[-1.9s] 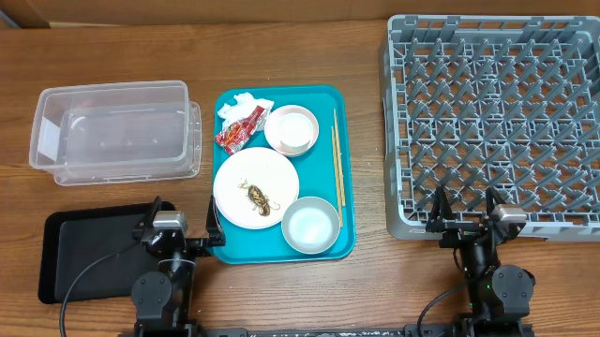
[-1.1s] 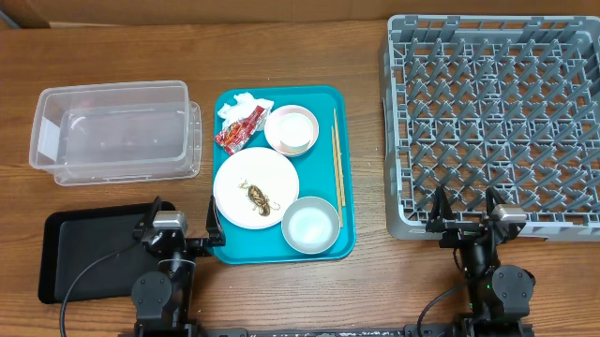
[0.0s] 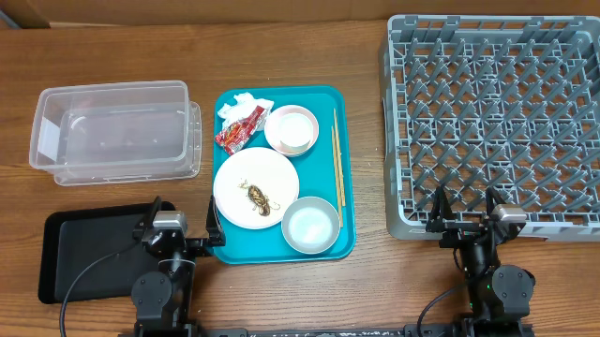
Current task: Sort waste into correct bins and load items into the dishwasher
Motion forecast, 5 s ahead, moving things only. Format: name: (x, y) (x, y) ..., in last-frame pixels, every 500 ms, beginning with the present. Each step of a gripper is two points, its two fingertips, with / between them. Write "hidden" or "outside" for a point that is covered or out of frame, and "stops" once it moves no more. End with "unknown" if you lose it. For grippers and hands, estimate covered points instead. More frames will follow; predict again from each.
robot's left gripper: (162, 198)/(212, 197) (162, 198)/(212, 197) (162, 198)/(212, 197) (162, 198)/(212, 197) (162, 198)/(212, 197) (163, 198)/(213, 197) (209, 195)/(241, 204) (227, 197)/(252, 219) (217, 181)/(253, 201) (209, 128)/(252, 135) (191, 93)/(243, 95)

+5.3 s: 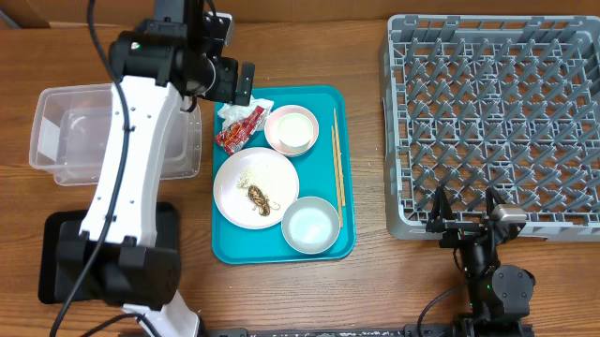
red snack wrapper: (241, 129) (241, 129) (241, 129) (241, 129) (240, 130) (237, 132) (213, 115) (188, 98) (157, 92) (122, 119) (133, 129)
robot's left gripper: (200, 79)/(250, 86) (216, 110)/(251, 121) (236, 105)/(261, 115) (246, 100)/(263, 107) (254, 105)/(269, 111) (259, 112)/(260, 113) (257, 120)/(257, 120) (250, 88)/(251, 88) (157, 54)/(157, 54) (129, 80)/(129, 80) (127, 92)/(134, 90)

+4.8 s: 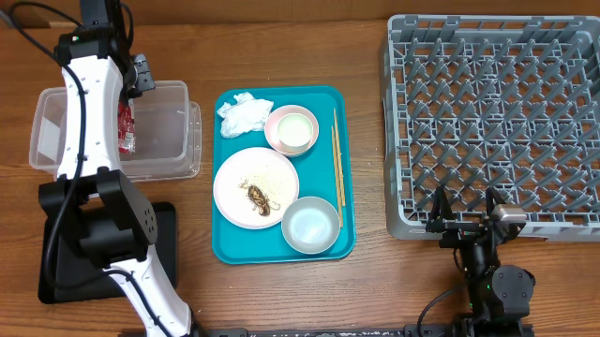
red snack wrapper: (125, 127) (145, 132) stops
large crumpled white napkin: (244, 117) (244, 117) (244, 117) (244, 117) (244, 117) (244, 117) (244, 117) (244, 119) (231, 115) (196, 100) (161, 84)
robot's left gripper: (131, 91)/(131, 91) (123, 105)/(168, 91) (150, 47)/(194, 33) (217, 45)/(262, 53) (226, 88)/(261, 96) (227, 99)/(257, 105) (228, 99)/(258, 105) (229, 106)/(258, 112) (236, 118)/(251, 121) (240, 93)/(240, 93) (192, 65)/(192, 65)

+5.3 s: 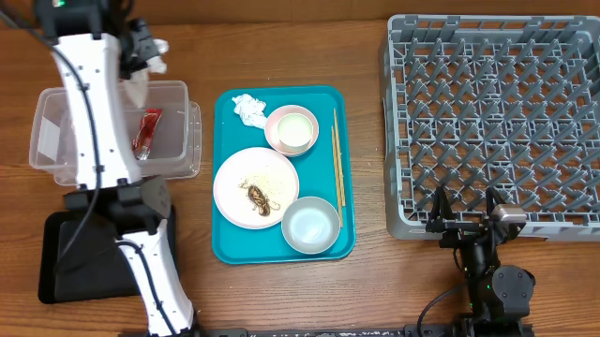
large crumpled white napkin: (141, 75) (150, 111) (156, 132) stops
small crumpled white napkin: (249, 110) (249, 110) (249, 110) (249, 110) (249, 110) (250, 111) (250, 115) (248, 122) (180, 69) (156, 98) (131, 127)
robot's left gripper: (136, 65)/(136, 65) (102, 110)/(127, 94) (157, 77)/(170, 67) (227, 58)/(258, 48) (228, 66)/(253, 55) (248, 103)/(267, 95) (246, 113)/(262, 106) (250, 111)/(250, 111) (166, 52)/(166, 52) (94, 90)/(105, 80) (128, 83)/(135, 78)

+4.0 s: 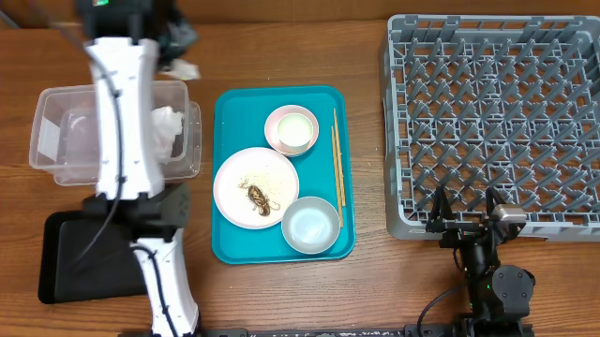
small crumpled white napkin: (180, 69) (156, 98) (131, 127) (107, 155) stops
robot's left gripper: (166, 52)/(166, 52) (94, 90)/(105, 80) (128, 83)/(135, 78) (166, 63)/(180, 56) (128, 100)/(185, 85) (38, 135)/(90, 97) stops
robot's right gripper: (439, 187)/(488, 188) (439, 187)/(488, 188) (439, 187)/(488, 188) (439, 187)/(488, 188) (439, 187)/(488, 188) (439, 187)/(488, 188) (409, 204)/(433, 191) (451, 212)/(442, 187) (492, 176)/(495, 147) (396, 85)/(430, 78) (284, 130)/(333, 109)

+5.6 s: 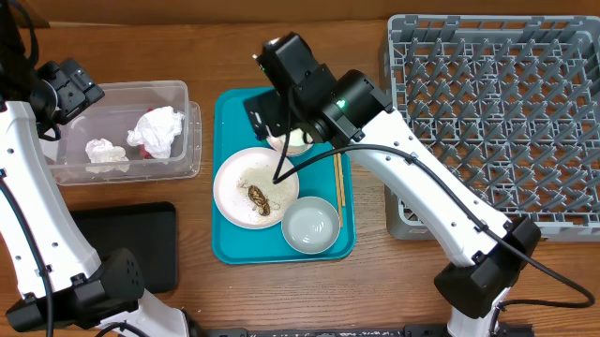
robot's right gripper: (253, 112)/(300, 92) (228, 123)/(272, 103) (222, 136)/(265, 123) (222, 130)/(267, 119) (229, 108)/(274, 98) (252, 123)/(289, 115) (262, 132)/(290, 128) (270, 135)/(287, 132) (278, 135)/(283, 135) (278, 129)/(279, 129) (299, 85)/(300, 85)

